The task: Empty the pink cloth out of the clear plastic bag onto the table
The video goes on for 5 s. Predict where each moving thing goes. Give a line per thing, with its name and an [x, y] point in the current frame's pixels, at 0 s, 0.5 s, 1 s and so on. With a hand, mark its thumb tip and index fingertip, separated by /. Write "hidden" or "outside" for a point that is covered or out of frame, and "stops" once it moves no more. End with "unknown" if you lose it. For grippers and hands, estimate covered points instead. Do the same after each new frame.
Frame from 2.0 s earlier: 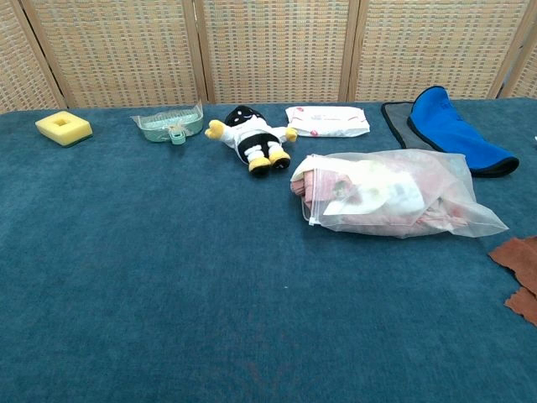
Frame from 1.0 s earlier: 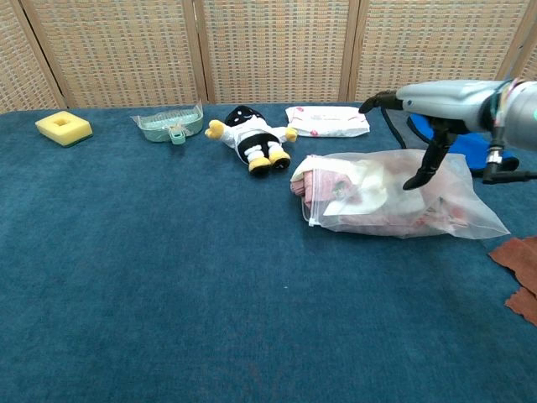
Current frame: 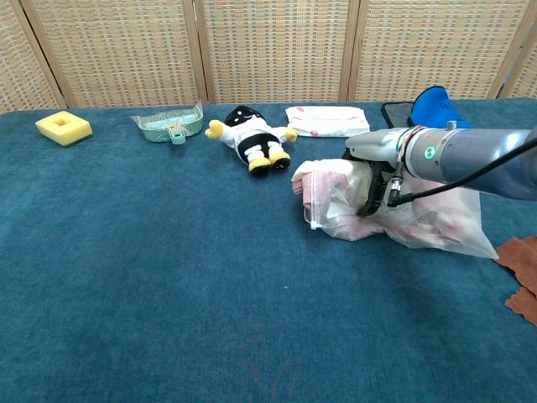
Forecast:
clear plastic bag: [395, 204] [352, 175] [294, 150] [284, 146] [284, 145] [280, 149] [272, 160] [280, 143] [289, 134] [292, 132] [295, 132]
pink floral cloth: [382, 201] [339, 171] [282, 144] [272, 140] [273, 139] [269, 142] [265, 152] [276, 133] [285, 126] [289, 123] [291, 124]
left robot hand: outside outside [89, 127]/[125, 56] [176, 136]/[199, 75] [189, 141]/[216, 73] [193, 137]/[219, 75] [207, 132]/[225, 79] [228, 98]/[244, 51] [246, 87]/[262, 41] [254, 84]/[269, 39] [264, 84]/[276, 39]
right robot hand: [359, 214]/[342, 164] [313, 186]/[305, 123] [256, 160]/[253, 87] [247, 155]/[244, 84] [245, 154]/[244, 81] [256, 157]/[247, 83] [330, 171]/[284, 95] [463, 196]/[404, 123] [474, 208]/[398, 156] [443, 217]/[360, 197] [387, 232]/[318, 234]

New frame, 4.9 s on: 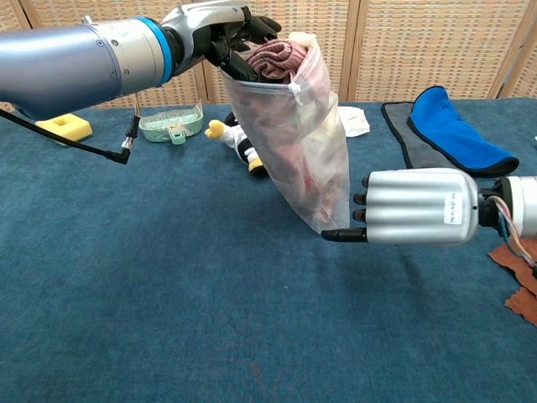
clear plastic bag: [294, 132] [296, 133] [301, 130] [306, 125] [312, 126] [313, 129] [331, 133] [370, 117] [390, 115] [362, 130] [363, 153]
pink floral cloth: [291, 123] [293, 124] [297, 119] [303, 113] [307, 113] [308, 115] [311, 90] [255, 54] [114, 37] [73, 113] [71, 158]
left robot hand: [263, 83]/[276, 39] [272, 84]/[280, 41] [289, 77]/[287, 36] [295, 72]/[287, 33] [297, 77]/[290, 36] [299, 81]/[291, 38] [287, 51]/[278, 9] outside outside outside outside
right robot hand: [394, 233]/[321, 235] [364, 228]/[308, 231] [353, 224]/[312, 221] [348, 217]/[322, 217] [346, 213]/[330, 213] [347, 213]/[336, 213] [367, 208]/[358, 207] [426, 180]/[417, 180] [460, 174]/[451, 172] [463, 186]/[425, 171] outside

